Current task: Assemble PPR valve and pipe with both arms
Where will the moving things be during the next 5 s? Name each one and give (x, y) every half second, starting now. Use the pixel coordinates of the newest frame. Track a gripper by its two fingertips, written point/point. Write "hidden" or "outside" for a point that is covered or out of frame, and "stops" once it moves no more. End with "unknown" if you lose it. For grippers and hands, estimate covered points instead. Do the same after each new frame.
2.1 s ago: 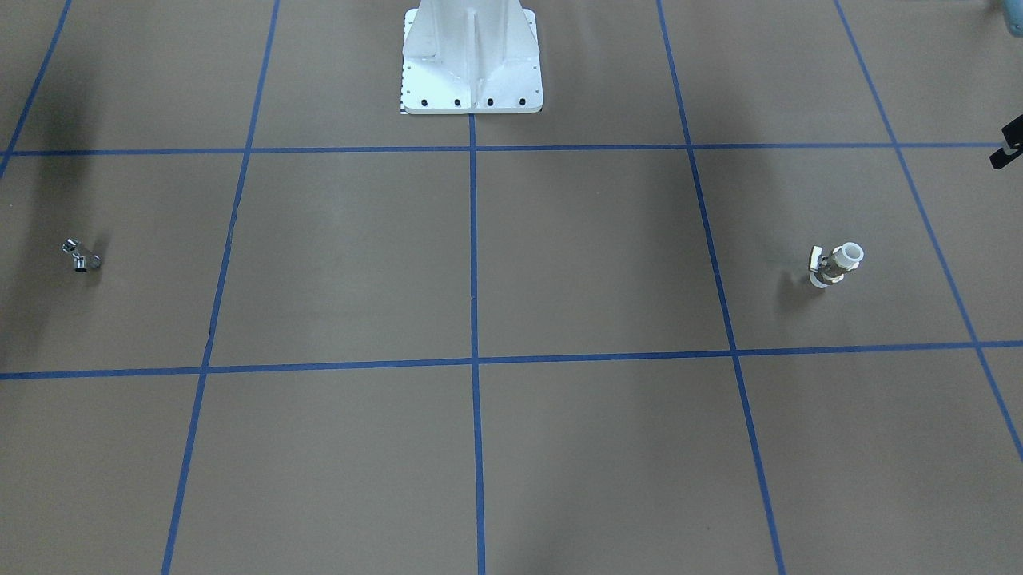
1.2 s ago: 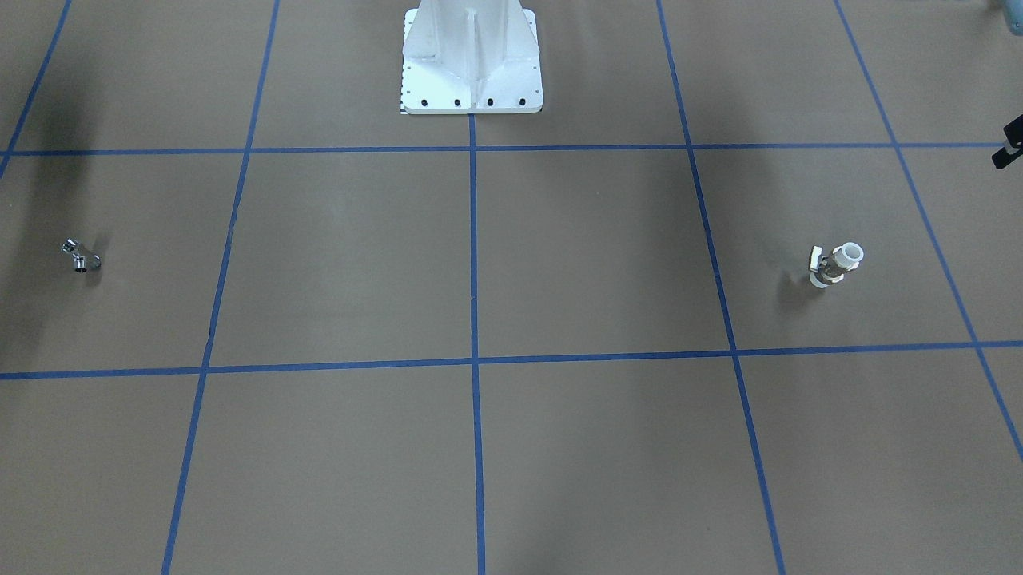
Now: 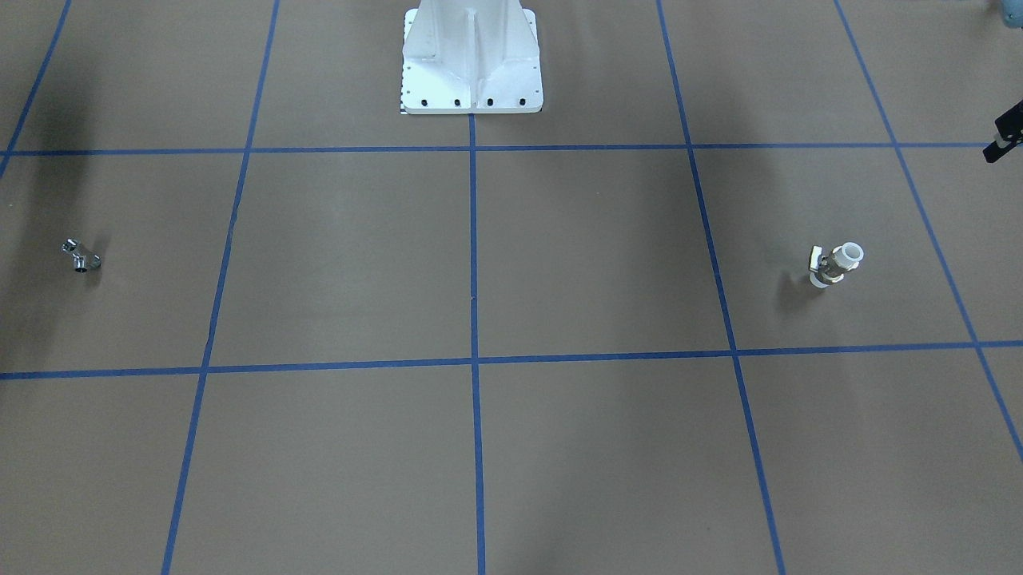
white PPR valve: (833, 265) (833, 265) (833, 265) (833, 265) (833, 265) (833, 265) (833, 265) (775, 267) (686, 269) (595, 277) (499, 308)
robot's left gripper: outside/(985, 160) (984, 190)/(924, 181) (929, 223)/(866, 216) (888, 248)/(829, 244) (889, 255)/(832, 251) (872, 257)/(819, 252) (859, 258)/(822, 254) (842, 258)/(819, 256) (777, 255)/(754, 255) (614, 261)/(589, 263) (508, 291)/(483, 293)

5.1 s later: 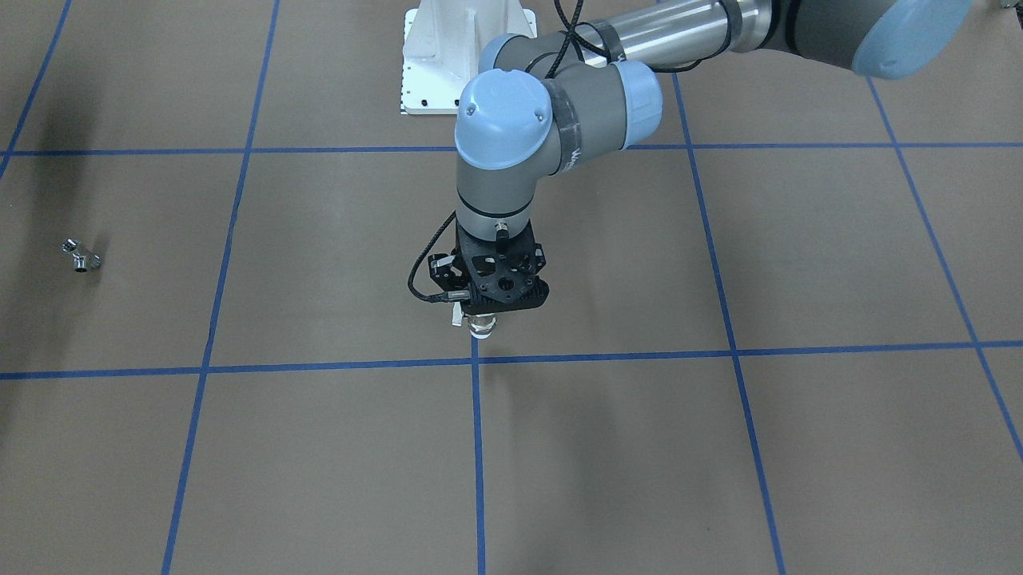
robot's left gripper: (498, 297)/(473, 299) (488, 299)/(464, 301) (485, 295)/(461, 298) (485, 295)/(462, 297) (485, 294)/(462, 297) (486, 295)/(463, 297) (487, 295)/(463, 298) (487, 295)/(464, 298) (486, 293)/(463, 296) (496, 291)/(457, 295) (502, 277)/(455, 281)

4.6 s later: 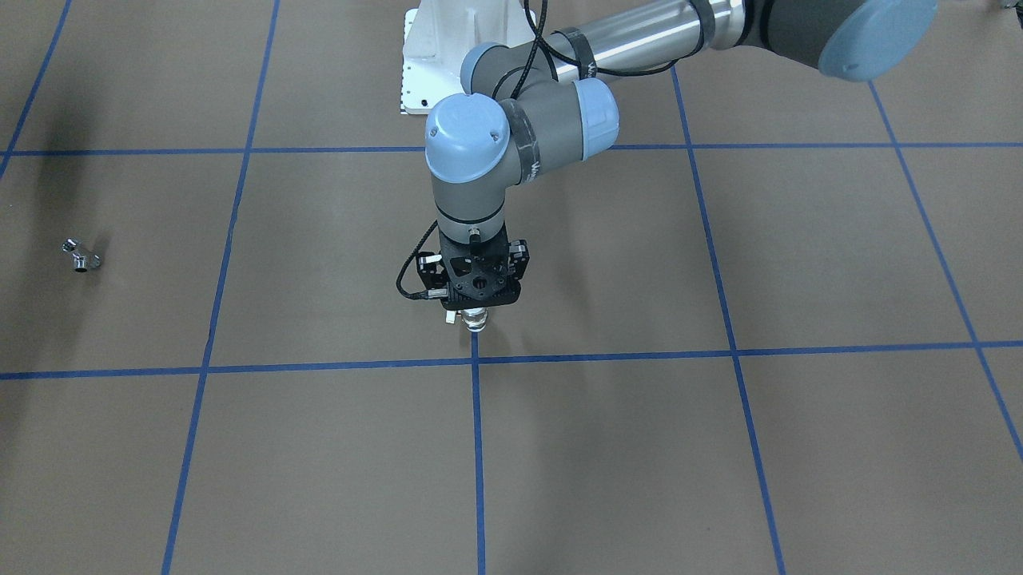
small chrome pipe fitting: (82, 256) (82, 256) (82, 256) (82, 256) (82, 256) (82, 256) (83, 255) (85, 255) (86, 254) (159, 278) (239, 300)
robot's left gripper: (497, 291)/(456, 295) (507, 272)/(460, 276) (637, 221)/(590, 220) (763, 205)/(713, 200) (778, 204)/(723, 198) (777, 204)/(722, 198) (779, 205)/(722, 200) (779, 205)/(722, 200) (780, 203)/(722, 198) (787, 202)/(728, 198) (831, 204)/(772, 197)
robot's right gripper: outside outside (3, 211)/outside (77, 241)/(16, 249) (104, 257)/(50, 265) (98, 255)/(63, 261) (96, 248)/(62, 253) (93, 248)/(66, 252) (94, 244)/(78, 247) (147, 266)/(130, 268) (311, 299)/(292, 296)

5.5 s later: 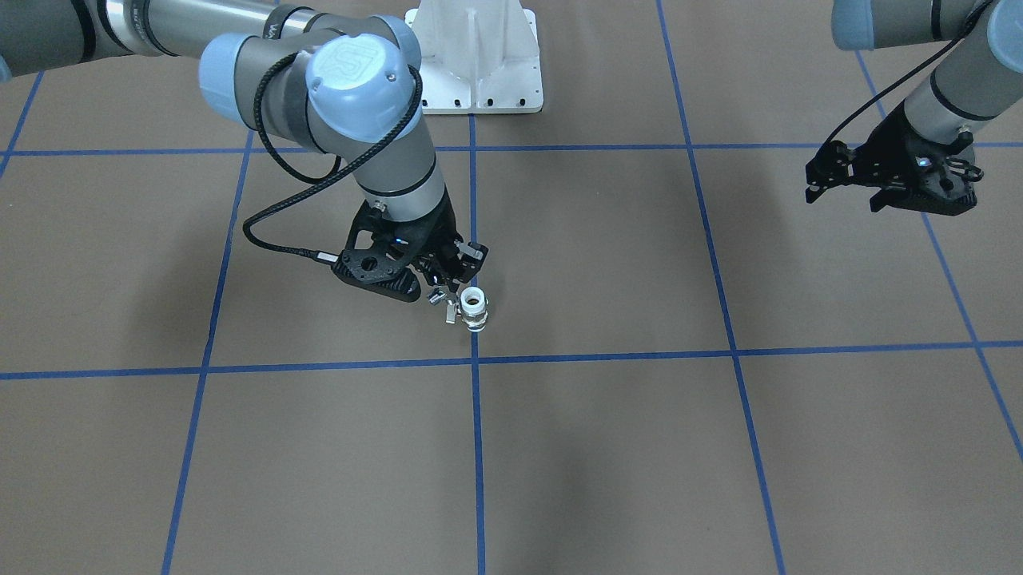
small chrome pipe fitting: (441, 294) (456, 292) (463, 292) stops
robot's right gripper: (451, 286)/(433, 281) (465, 283)/(447, 278) (468, 280)/(451, 276) (482, 283)/(465, 278) stops

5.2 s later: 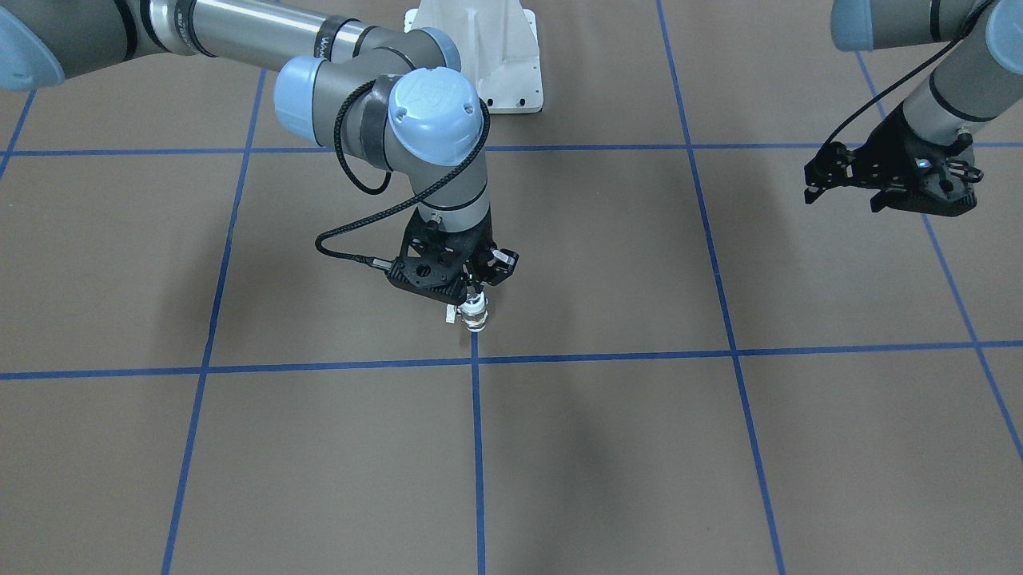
robot's left gripper: (871, 207)/(809, 199) (871, 207)/(809, 199) (871, 207)/(809, 198) (871, 207)/(809, 198) (870, 207)/(809, 199) (882, 209)/(819, 201) (955, 208)/(887, 199) (1012, 197)/(942, 188) outside/(978, 175) stops
robot's right gripper: (477, 287)/(461, 282) (478, 286)/(461, 281) (482, 288)/(456, 280) (484, 287)/(456, 278) (455, 276)/(422, 267) (318, 272)/(283, 266) (127, 286)/(81, 283) outside outside outside outside

